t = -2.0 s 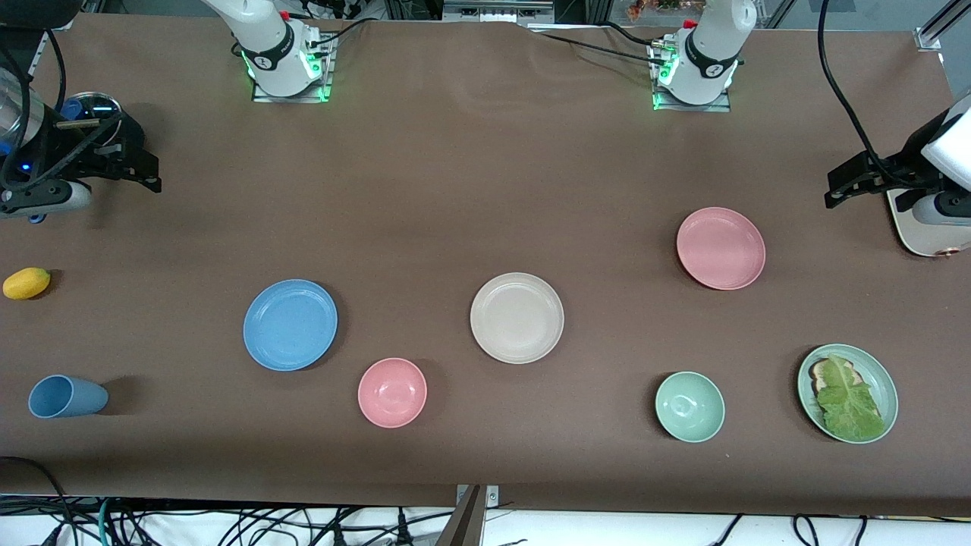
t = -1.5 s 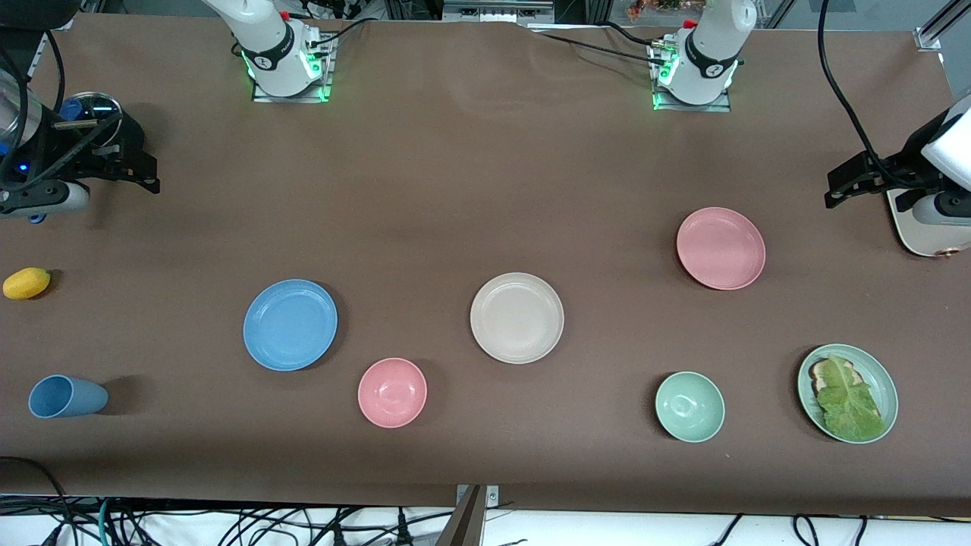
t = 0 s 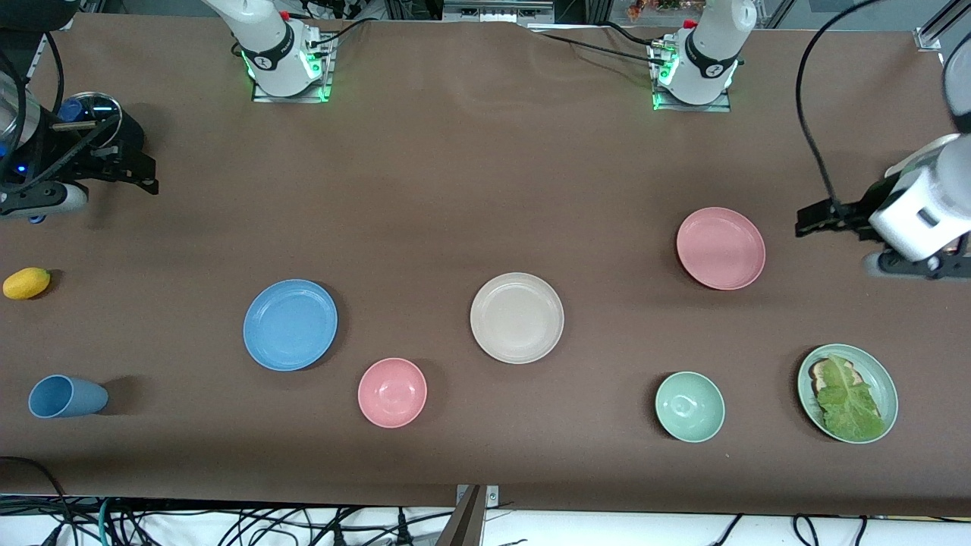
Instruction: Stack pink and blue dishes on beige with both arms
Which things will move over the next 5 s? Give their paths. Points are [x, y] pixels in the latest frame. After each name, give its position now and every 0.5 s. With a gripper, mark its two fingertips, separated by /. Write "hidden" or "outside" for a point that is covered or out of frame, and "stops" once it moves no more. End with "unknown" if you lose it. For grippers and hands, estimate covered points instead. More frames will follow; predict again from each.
robot's left gripper: [797, 231]/[854, 234] [764, 249]/[815, 253] [736, 243]/[784, 249] [770, 235]/[816, 240] [783, 235]/[826, 241] [788, 237]/[827, 241] [776, 236]/[812, 238] [761, 240]/[796, 240] [751, 245]/[785, 245] [748, 250]/[781, 249] [746, 250]/[779, 250]
robot's right gripper: [89, 197]/[153, 190] [88, 197]/[152, 190] [87, 198]/[151, 191] [86, 199]/[150, 192] [84, 199]/[149, 193] [85, 204]/[149, 197] [117, 241]/[176, 234] [140, 274]/[196, 267] stops

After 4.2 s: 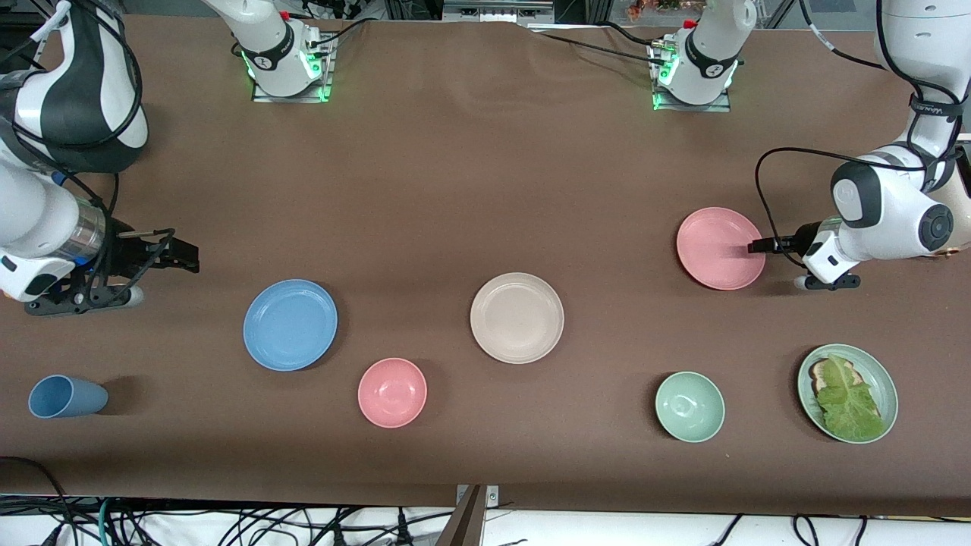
pink plate: [721, 249] [721, 249] [721, 249] [721, 249] [721, 249] [719, 248] [717, 247] [713, 247] [707, 247] [711, 253] [687, 264]
robot's left gripper: [750, 249]/[783, 248] [747, 250]/[780, 250] [744, 250]/[776, 252] [740, 250]/[773, 253] [739, 250]/[771, 253] [731, 251]/[761, 259] [735, 249]/[765, 259] [741, 254]/[751, 257] [746, 257]/[747, 257] [752, 263]/[753, 263] [737, 277]/[739, 278]
robot's right gripper: [139, 274]/[194, 268] [138, 274]/[193, 268] [139, 274]/[194, 267] [142, 272]/[197, 266] [144, 272]/[199, 266] [150, 287]/[202, 281] [197, 330]/[242, 325] [217, 340]/[259, 336] [227, 334]/[266, 330] [246, 329]/[257, 328] [246, 328]/[249, 328]

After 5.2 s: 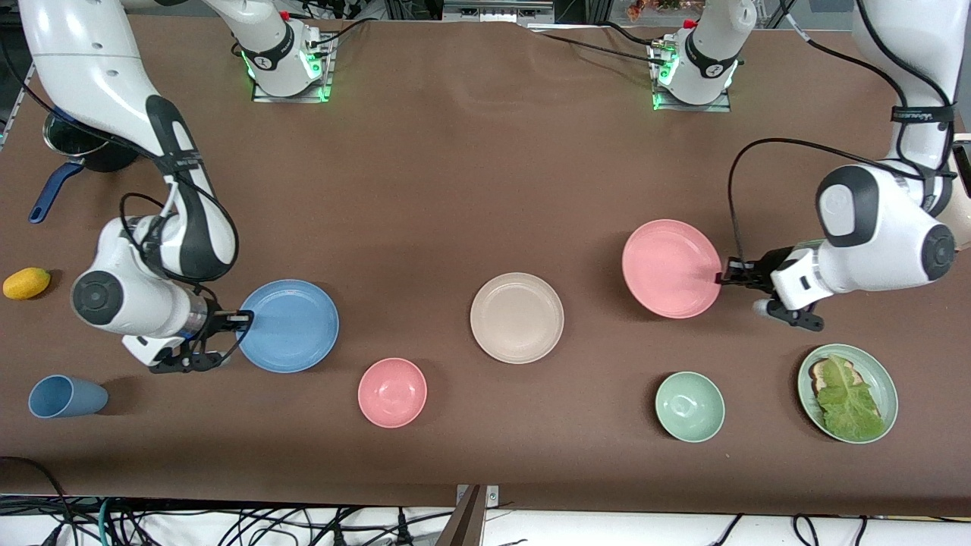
pink plate: [672, 268] [611, 274] [551, 287] [522, 292] [513, 304] [513, 311] [516, 317] [516, 317] [516, 317] hidden hidden
blue plate: [288, 326] [267, 329] [285, 327] [314, 326] [327, 326] [343, 325] [361, 323] [455, 306] [508, 314] [516, 315] [516, 315]
robot's left gripper: [717, 279]/[719, 279] [657, 279]/[658, 280] [594, 286]/[595, 286] [566, 289]/[568, 289] [555, 299]/[557, 298] [553, 304]/[563, 304] [547, 308]/[578, 307] [590, 277]/[632, 275] [665, 235]/[713, 234] [745, 219]/[799, 220] [785, 209]/[845, 211]
robot's right gripper: [238, 327]/[240, 327] [212, 331]/[215, 331] [228, 332]/[231, 331] [258, 328]/[261, 327] [272, 325]/[275, 325] [279, 323]/[282, 323] [308, 315]/[311, 315] [405, 287]/[407, 288] [472, 286]/[475, 287] [467, 284]/[482, 292] [380, 300]/[426, 312]

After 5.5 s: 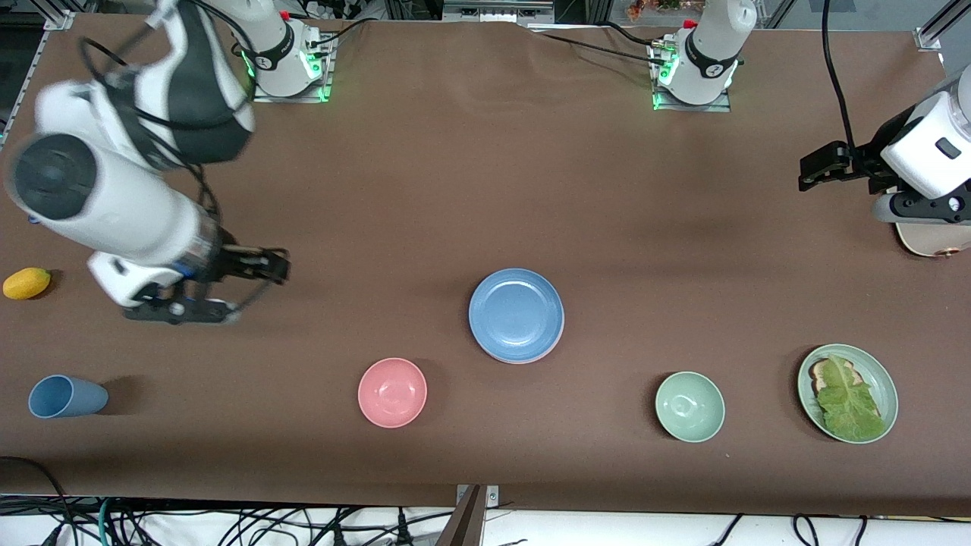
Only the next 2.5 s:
robot's right gripper: [221, 276]/[277, 279] [112, 211]/[175, 209] [113, 200]/[177, 196] [93, 187]/[158, 184] stops

